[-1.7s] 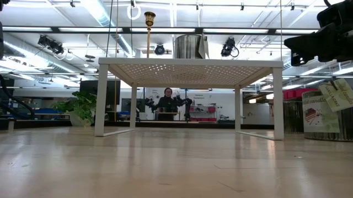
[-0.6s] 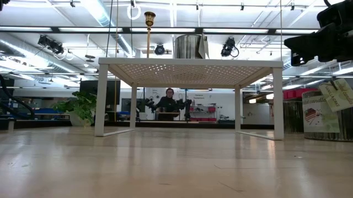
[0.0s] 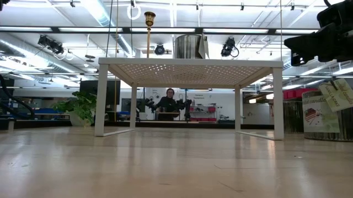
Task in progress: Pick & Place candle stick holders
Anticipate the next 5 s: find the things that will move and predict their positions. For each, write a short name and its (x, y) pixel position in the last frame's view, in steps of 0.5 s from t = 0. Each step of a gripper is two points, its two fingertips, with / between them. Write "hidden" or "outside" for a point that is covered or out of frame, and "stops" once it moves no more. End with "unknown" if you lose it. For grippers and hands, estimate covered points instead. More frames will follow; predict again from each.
brass candlestick holder: hidden hidden hidden (100, 12) (129, 19) (142, 28) (143, 30) (136, 28) (138, 30) (139, 31) (141, 32)
robot's left gripper: outside outside outside outside outside (150, 26)/(149, 25) (152, 31)/(151, 30) (143, 21)/(143, 21) (145, 27)/(145, 26) (149, 36)/(148, 35) (149, 38)/(149, 38)

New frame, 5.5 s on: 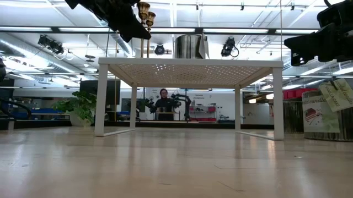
robot's left gripper: (150, 37)/(149, 36) (152, 39)/(151, 38) (152, 40)/(152, 39) (152, 43)/(152, 42) (150, 44)/(150, 43) (149, 47)/(148, 46) (149, 48)/(148, 46) (149, 47)/(148, 44) (149, 49)/(147, 43) (147, 51)/(145, 45) (143, 55)/(140, 48)

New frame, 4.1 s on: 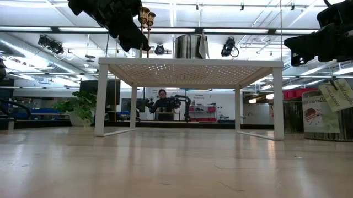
robot's left gripper: (149, 49)/(147, 43) (147, 51)/(145, 45) (141, 56)/(137, 49) (133, 61)/(129, 55) (132, 62)/(130, 59) (132, 62)/(131, 60) (132, 61)/(131, 60) (132, 62)/(132, 61) (121, 57)/(121, 57) (120, 58)/(120, 58) (122, 64)/(122, 64)

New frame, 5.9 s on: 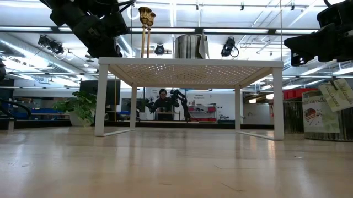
robot's left gripper: (126, 71)/(126, 71) (125, 60)/(124, 59) (117, 44)/(117, 44) (100, 44)/(99, 44) (103, 43)/(103, 43) (99, 44)/(99, 44) (94, 42)/(93, 42) (91, 38)/(91, 37) (86, 38)/(85, 37) (82, 43)/(81, 42) (78, 40)/(78, 39)

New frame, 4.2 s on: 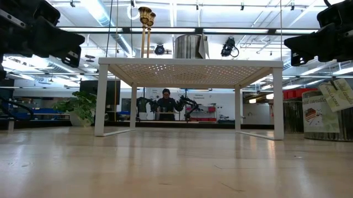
robot's left gripper: (83, 39)/(83, 39) (80, 46)/(79, 46) (79, 41)/(79, 40) (80, 43)/(79, 42) (80, 43)/(79, 43) (80, 40)/(79, 39) stops

